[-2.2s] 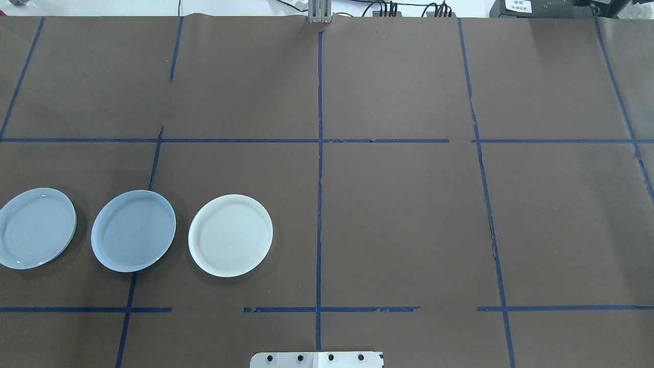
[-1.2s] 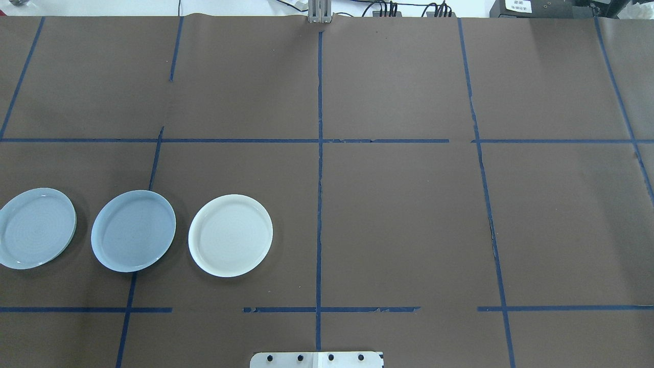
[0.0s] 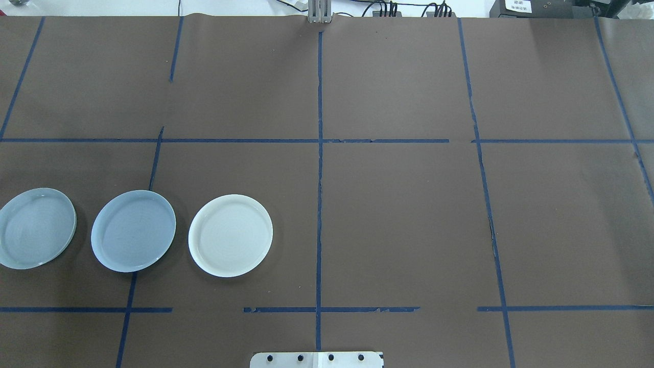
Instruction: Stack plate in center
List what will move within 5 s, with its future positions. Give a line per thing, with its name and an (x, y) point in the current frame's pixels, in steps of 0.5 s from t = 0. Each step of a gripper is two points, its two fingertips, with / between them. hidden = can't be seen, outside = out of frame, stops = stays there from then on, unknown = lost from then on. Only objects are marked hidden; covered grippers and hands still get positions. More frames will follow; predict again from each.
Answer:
light blue plate: (36, 228) (36, 228) (36, 228) (35, 233) (34, 244) (35, 236) (40, 210) (77, 210) (107, 219) (124, 223) (134, 230)
black robot gripper: outside (3, 222)/(0, 237) (6, 227)/(0, 240) (6, 229)/(0, 238) (3, 231)/(0, 237) outside (3, 203)/(2, 206) (40, 208)/(37, 212) (69, 219)/(66, 222) (86, 223)/(83, 226) (95, 223)/(82, 228)

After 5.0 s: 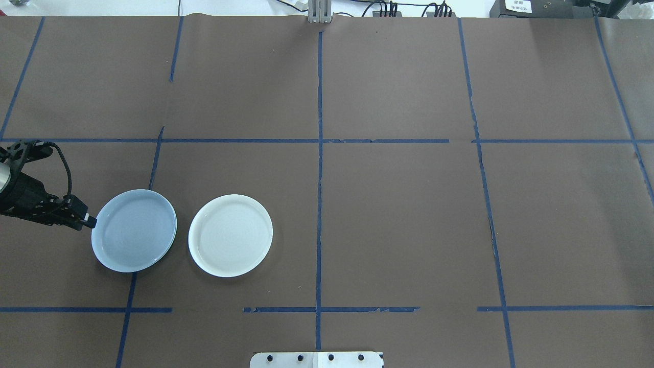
white plate: (231, 235) (231, 235) (231, 235) (231, 235) (231, 235) (231, 235) (235, 234) (239, 233) (237, 224) (185, 207) (140, 215)
black robot gripper: (95, 223)/(82, 228) (105, 213)/(74, 221) (156, 216)/(122, 229) (207, 225)/(171, 245) (214, 231)/(179, 254) (214, 236)/(183, 257) (209, 243)/(191, 255) (205, 250)/(200, 254) (198, 240)/(194, 244) (142, 216)/(139, 220) (99, 217)/(96, 221)

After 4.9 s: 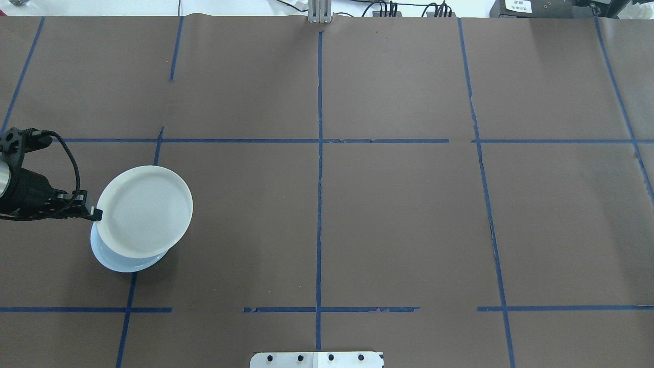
white plate: (144, 212) (130, 224) (125, 227) (128, 228) (133, 230) stops
black robot gripper: (102, 215)/(99, 219) (91, 223)/(88, 227) (87, 227)/(84, 231) (87, 227)/(83, 231) (96, 222)/(69, 228) (64, 197)/(33, 200) (34, 187)/(0, 189) outside outside outside outside

